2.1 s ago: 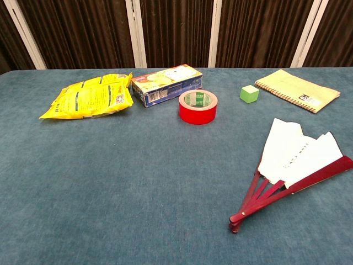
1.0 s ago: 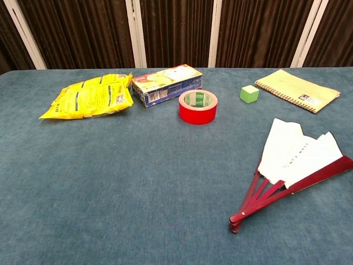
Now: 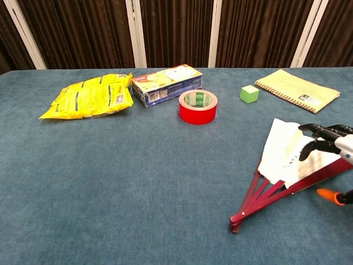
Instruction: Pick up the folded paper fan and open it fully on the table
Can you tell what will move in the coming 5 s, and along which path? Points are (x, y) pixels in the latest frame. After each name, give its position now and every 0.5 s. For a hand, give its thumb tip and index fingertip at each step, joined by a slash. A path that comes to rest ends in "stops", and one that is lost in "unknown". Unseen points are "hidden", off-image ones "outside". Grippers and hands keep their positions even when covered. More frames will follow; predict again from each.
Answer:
paper folding fan with red ribs: (291, 166) (291, 166) (291, 166) (290, 164) (290, 164) (289, 163) (288, 162) (288, 157) (290, 149) (293, 130) (282, 89)
right robot hand: (318, 191)/(302, 159) (309, 193)/(296, 167) (304, 189)/(295, 168) (301, 187)/(295, 169) (300, 187)/(299, 173) (299, 186)/(299, 173) (297, 183)/(298, 172) (299, 174)/(300, 163) (302, 157)/(304, 148) (302, 126)/(304, 117) (280, 74)/(283, 62)

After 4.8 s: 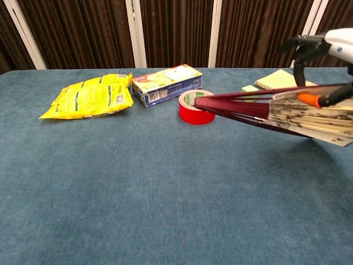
paper folding fan with red ribs: (295, 109) (261, 60) (189, 53) (144, 53) (127, 55) (121, 57) (108, 65) (114, 65) (120, 60) (117, 64) (118, 58)
left robot hand: outside (3, 176)/(27, 97) (40, 166)/(59, 87) (71, 161)/(82, 92) (104, 159)/(109, 96) (132, 157)/(134, 101) (134, 148)/(132, 105) (119, 130)/(116, 105) (110, 128)/(108, 105) (126, 131)/(122, 112) (121, 120)/(117, 106)
right robot hand: (298, 97)/(301, 86) (253, 39)/(255, 25) (181, 25)/(185, 6) (126, 13)/(131, 1) (105, 12)/(110, 0) (96, 14)/(102, 0) (76, 27)/(83, 4) (85, 30)/(91, 6) (94, 23)/(99, 0) (91, 26)/(97, 1) (99, 20)/(106, 0)

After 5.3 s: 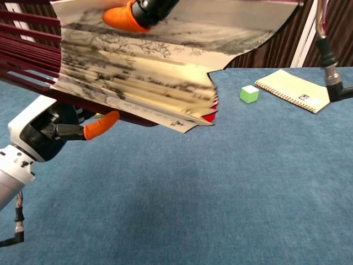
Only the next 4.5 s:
paper folding fan with red ribs: (119, 55) (124, 40) (138, 36) (156, 45) (165, 37) (167, 55) (179, 94) (201, 131) (193, 141) (193, 141)
left robot hand: (117, 114)/(115, 102) (77, 94)/(72, 79) (15, 56)/(11, 37) (2, 40)/(0, 23) (11, 25)/(9, 11) (30, 35)/(28, 24) (42, 64)/(49, 39) (34, 90)/(55, 38) (20, 92)/(43, 38) outside
right robot hand: (104, 17)/(110, 0) (168, 1)/(172, 0) outside outside (262, 20)/(265, 11) (259, 60)/(265, 49) (264, 104)/(269, 90) (294, 118)/(289, 90) (327, 110)/(313, 62) (337, 121)/(331, 63)

